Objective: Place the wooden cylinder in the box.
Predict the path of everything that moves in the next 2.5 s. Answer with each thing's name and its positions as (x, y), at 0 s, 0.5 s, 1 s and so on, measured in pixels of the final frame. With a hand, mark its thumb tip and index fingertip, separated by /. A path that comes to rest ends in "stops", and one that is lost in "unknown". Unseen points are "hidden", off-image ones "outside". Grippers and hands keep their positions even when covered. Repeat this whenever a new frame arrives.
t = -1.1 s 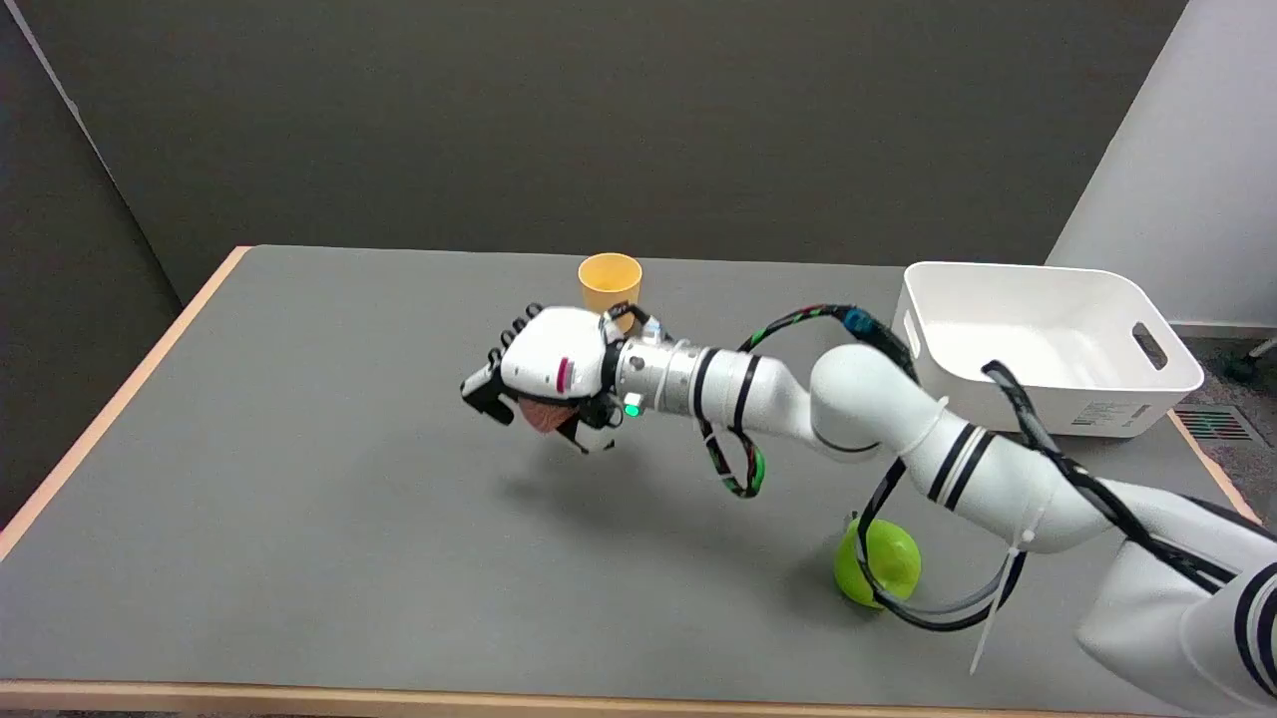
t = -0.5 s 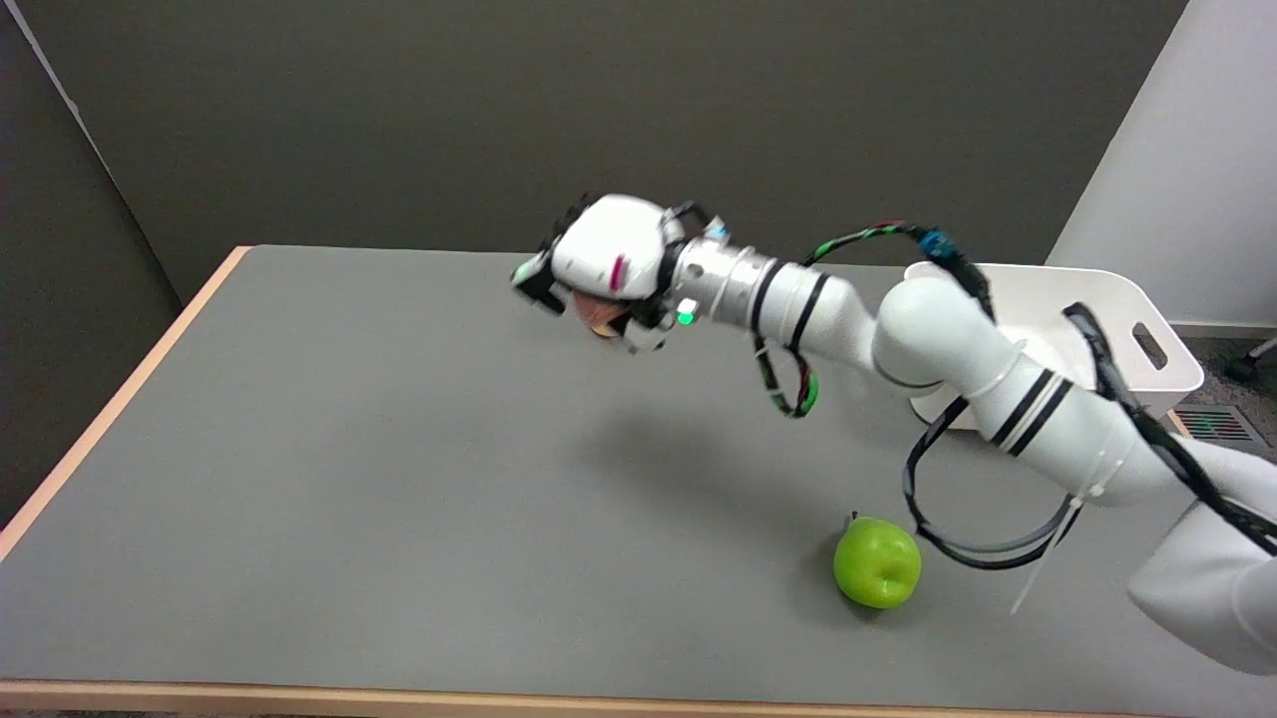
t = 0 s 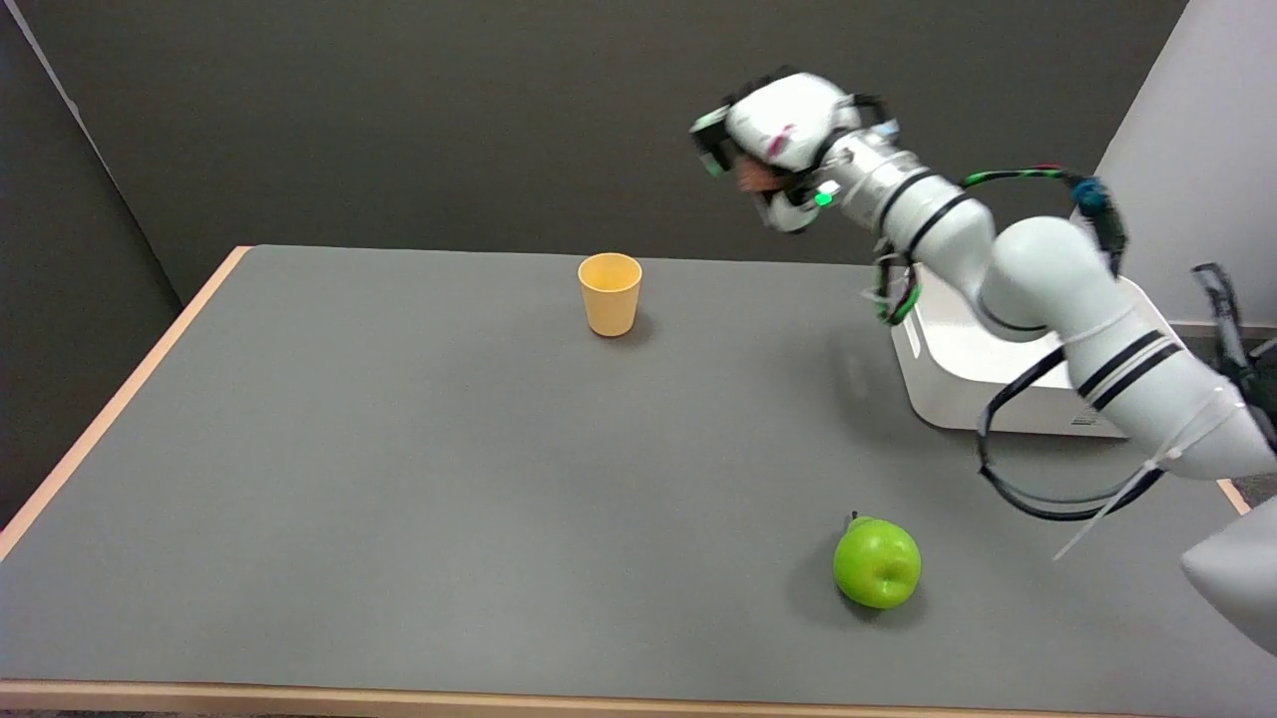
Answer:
wooden cylinder: (762, 168) (921, 161) (1044, 212) (1082, 285) (1037, 355) (1021, 364)
white five-fingered robot hand: (766, 203)/(718, 170) (914, 197)/(881, 160) (1032, 248)/(1008, 208) (1062, 311)/(1047, 261) (973, 329)/(1002, 241) (946, 301)/(987, 210)

